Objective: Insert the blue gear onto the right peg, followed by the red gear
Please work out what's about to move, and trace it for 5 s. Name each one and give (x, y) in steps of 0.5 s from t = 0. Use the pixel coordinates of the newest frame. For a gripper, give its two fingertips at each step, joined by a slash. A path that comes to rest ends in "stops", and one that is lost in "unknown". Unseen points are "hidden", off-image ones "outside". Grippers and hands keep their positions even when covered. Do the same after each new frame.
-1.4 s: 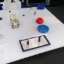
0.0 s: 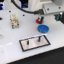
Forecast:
blue gear: (43, 29) (43, 29) (43, 29) (44, 29) (46, 27) (49, 26) (49, 27) (46, 31) (41, 35) (40, 36) (42, 35)
gripper: (34, 28)/(52, 23) (34, 34)/(51, 29) (33, 37)/(49, 32) (33, 37)/(49, 32) (36, 36)/(47, 32) (38, 33)/(50, 30) (35, 36)/(49, 32) (31, 42)/(46, 38) (25, 47)/(40, 43) (24, 48)/(39, 44) (27, 47)/(42, 43)

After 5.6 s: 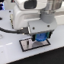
blue gear: (41, 36) (40, 41) (40, 40) (40, 40) stops
red gear: hidden hidden hidden hidden (40, 21) (40, 21) (40, 21) (40, 21) (40, 20) (42, 18) (41, 19)
gripper: (25, 48)/(40, 44) (26, 53)/(40, 49) (27, 52)/(41, 48) (23, 44)/(44, 38) (23, 31)/(42, 26) (25, 24)/(42, 20) (28, 24)/(43, 21) (27, 26)/(41, 23) (31, 25)/(38, 23) (33, 21)/(40, 19) (31, 21)/(39, 19)

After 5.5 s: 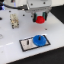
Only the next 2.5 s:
red gear: (40, 20) (40, 27) (40, 33) (40, 35) (40, 37) (40, 38)
gripper: (27, 25)/(36, 23) (25, 34)/(35, 32) (26, 41)/(36, 39) (26, 43)/(37, 41) (27, 44)/(37, 41) (27, 48)/(37, 45)

